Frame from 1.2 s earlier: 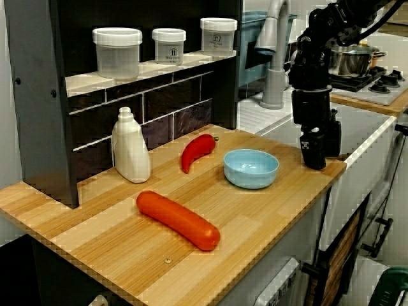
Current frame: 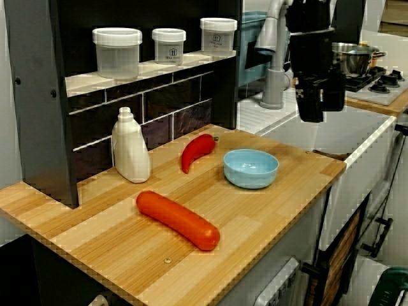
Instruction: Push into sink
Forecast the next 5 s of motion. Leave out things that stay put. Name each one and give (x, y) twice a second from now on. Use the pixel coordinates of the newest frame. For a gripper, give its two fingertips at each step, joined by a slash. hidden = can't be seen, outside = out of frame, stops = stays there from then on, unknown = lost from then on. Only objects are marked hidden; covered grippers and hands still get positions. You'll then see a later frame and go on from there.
light blue bowl: (251, 168) (251, 168) (251, 168) (251, 168) (251, 168) (251, 168) (266, 163) (285, 157) (296, 154) hidden hidden
black robot gripper: (314, 121)/(333, 110) (275, 135)/(296, 122) (236, 148)/(258, 134) (209, 169)/(232, 155) (203, 187)/(221, 176) (212, 195)/(221, 190) (234, 187)/(241, 184) (259, 175)/(266, 172) (279, 169)/(286, 164) (292, 169)/(299, 164) (304, 170)/(312, 163)

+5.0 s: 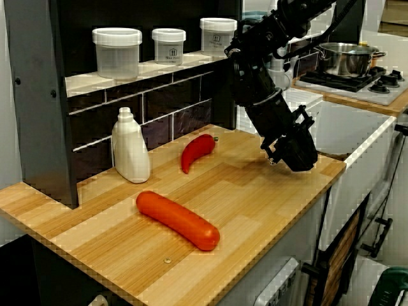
black robot gripper: (304, 170)/(312, 163) (302, 171)/(313, 160) (300, 173)/(313, 157) (298, 174)/(314, 154) stops

